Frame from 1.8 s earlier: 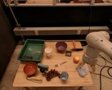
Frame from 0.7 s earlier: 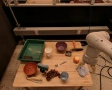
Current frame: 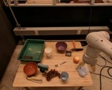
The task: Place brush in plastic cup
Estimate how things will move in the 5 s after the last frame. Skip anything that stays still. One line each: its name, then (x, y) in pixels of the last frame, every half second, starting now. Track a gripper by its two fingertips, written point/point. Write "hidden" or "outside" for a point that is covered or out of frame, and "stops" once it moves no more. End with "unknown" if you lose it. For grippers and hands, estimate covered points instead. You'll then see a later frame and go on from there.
robot's right gripper: (93, 73)/(78, 68) (93, 73)/(78, 68) (93, 73)/(78, 68) (93, 73)/(78, 68) (91, 70)/(77, 64) (88, 63)/(76, 57) (87, 62)/(75, 55) (87, 60)/(76, 53) (83, 51)/(74, 44) (80, 46)/(74, 39) (81, 47)/(75, 39)

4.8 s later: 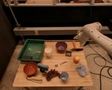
black-handled brush: (74, 51) (74, 51) (74, 51) (74, 51) (74, 51) (74, 51) (75, 49) (76, 45) (79, 50) (78, 60) (72, 67)
robot's right gripper: (80, 46)/(74, 38) (80, 48)/(74, 41) (77, 51)/(71, 44) (75, 52)/(70, 46) (74, 53)/(69, 47) (73, 53)/(69, 48) (72, 50)/(71, 49) (75, 45)/(74, 45) (78, 48)/(78, 48) (78, 58)/(77, 57) (71, 64)/(71, 63)

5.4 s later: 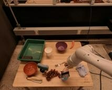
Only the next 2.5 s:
black-handled brush: (68, 70) (68, 72) (68, 72) (67, 72) stops
robot's right gripper: (67, 66)/(66, 65) (67, 68)/(66, 67) (66, 68)/(65, 67) (67, 69)/(64, 68) (70, 71)/(60, 66) (70, 71)/(60, 66)

